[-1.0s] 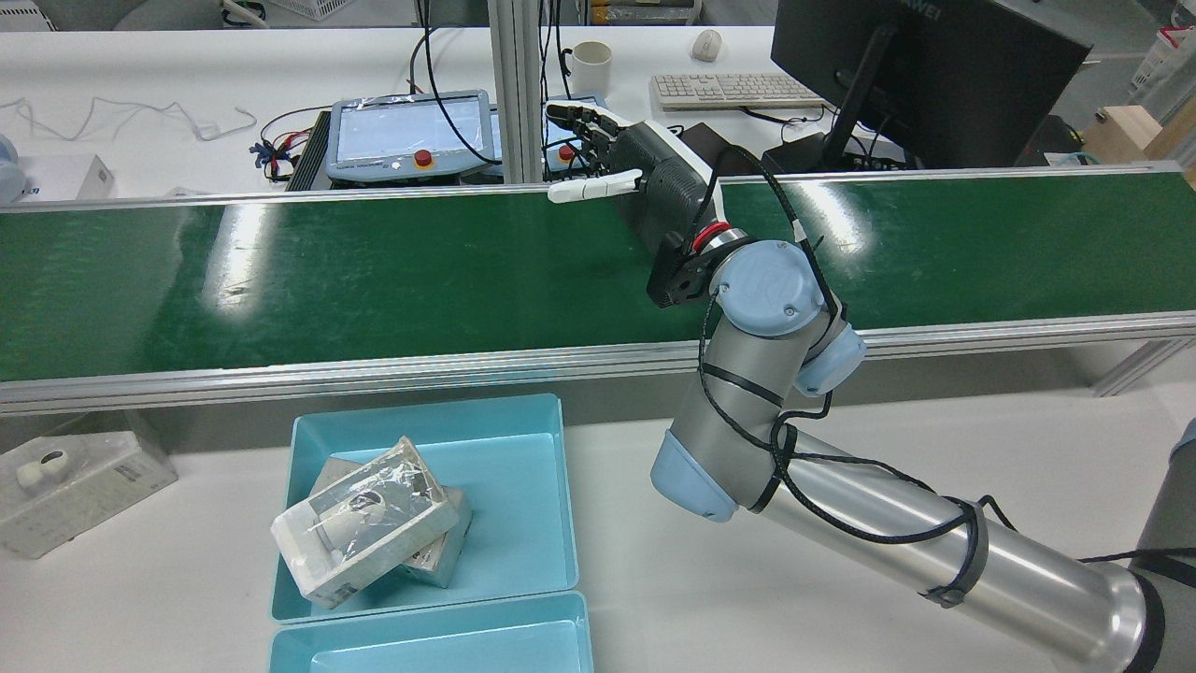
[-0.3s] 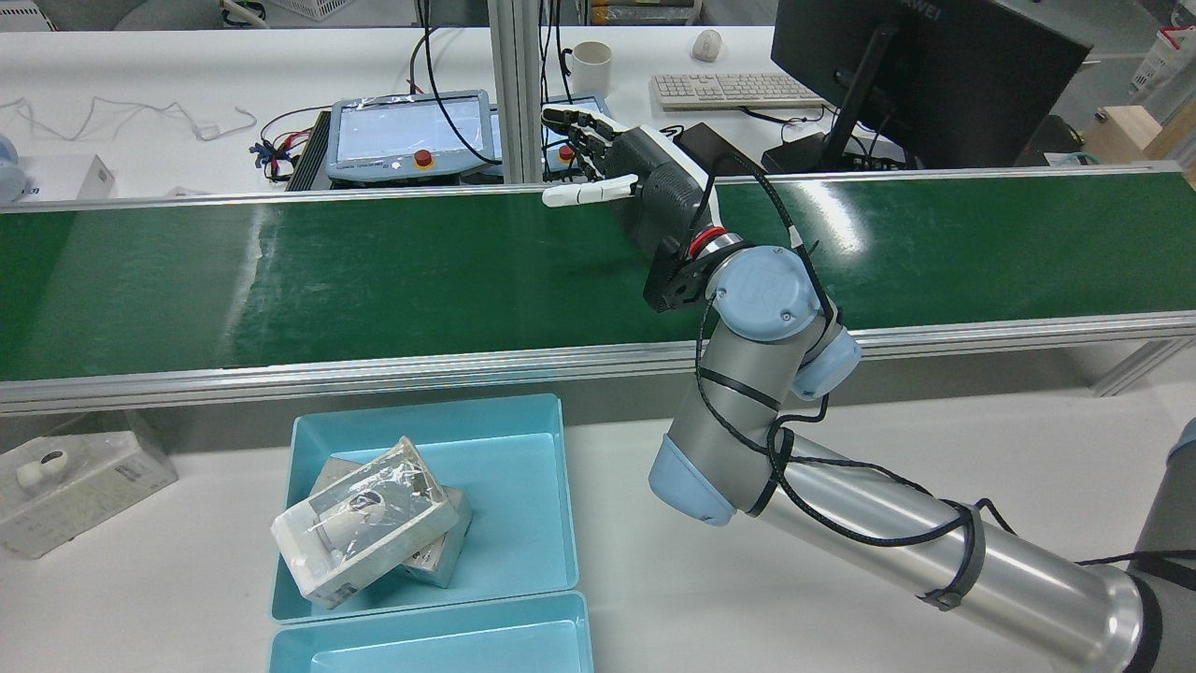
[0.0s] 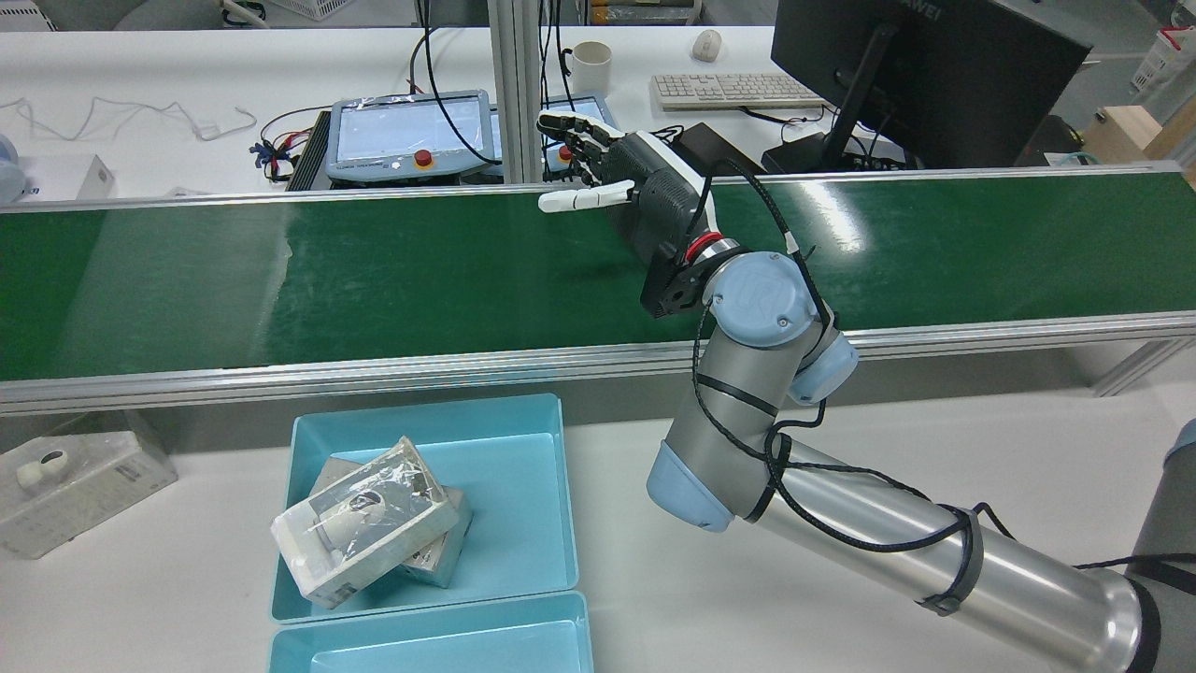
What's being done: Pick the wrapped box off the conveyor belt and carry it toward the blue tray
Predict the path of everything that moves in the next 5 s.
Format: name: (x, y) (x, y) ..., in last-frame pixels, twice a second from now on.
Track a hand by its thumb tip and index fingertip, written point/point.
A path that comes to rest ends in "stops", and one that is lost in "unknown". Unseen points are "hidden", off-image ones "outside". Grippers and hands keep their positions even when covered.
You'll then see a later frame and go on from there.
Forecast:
plastic-wrapped white box: hidden hidden hidden hidden (10, 257) (32, 243) (54, 229) (136, 220) (206, 217) (242, 216) (309, 212)

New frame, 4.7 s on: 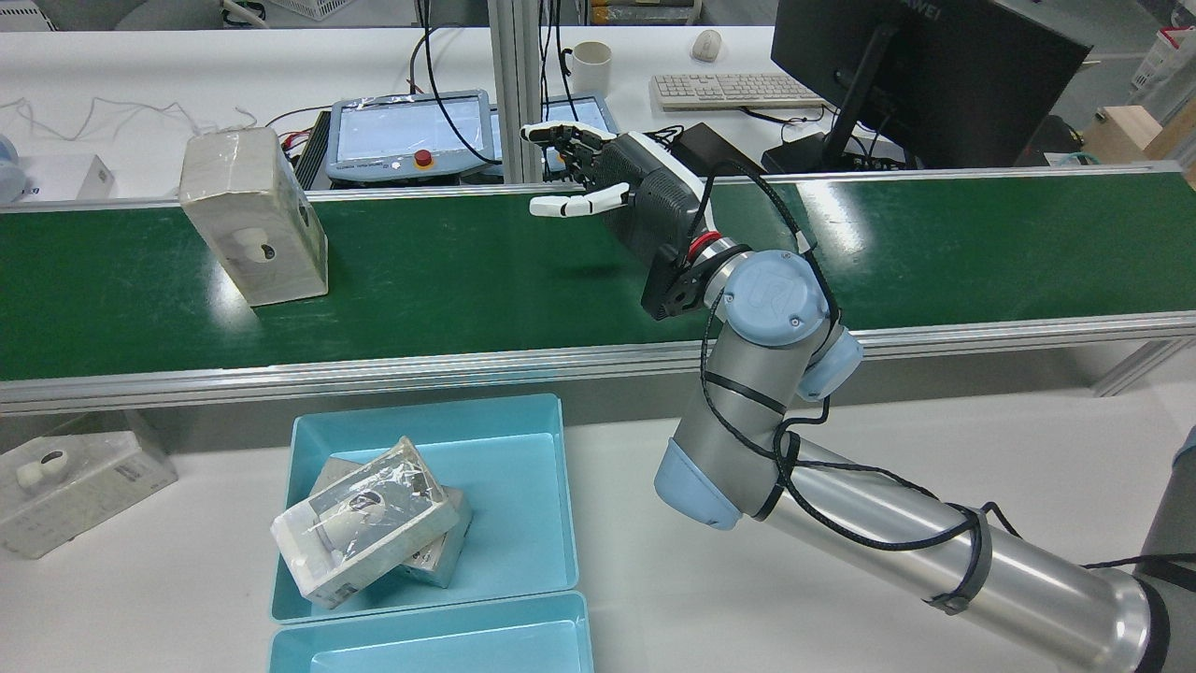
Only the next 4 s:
plastic-wrapped white box: (254, 215) (346, 211) (427, 207) (470, 205) (513, 202) (527, 203) (473, 254) (451, 325) (508, 360)
five-fingered robot hand: (531, 207)/(523, 133) (523, 207)/(516, 131) (517, 209)/(510, 131) (513, 217)/(509, 139) (509, 225)/(508, 148) (519, 237)/(508, 156) (469, 297)/(451, 186) (447, 371)/(436, 248) (499, 386)/(492, 275)

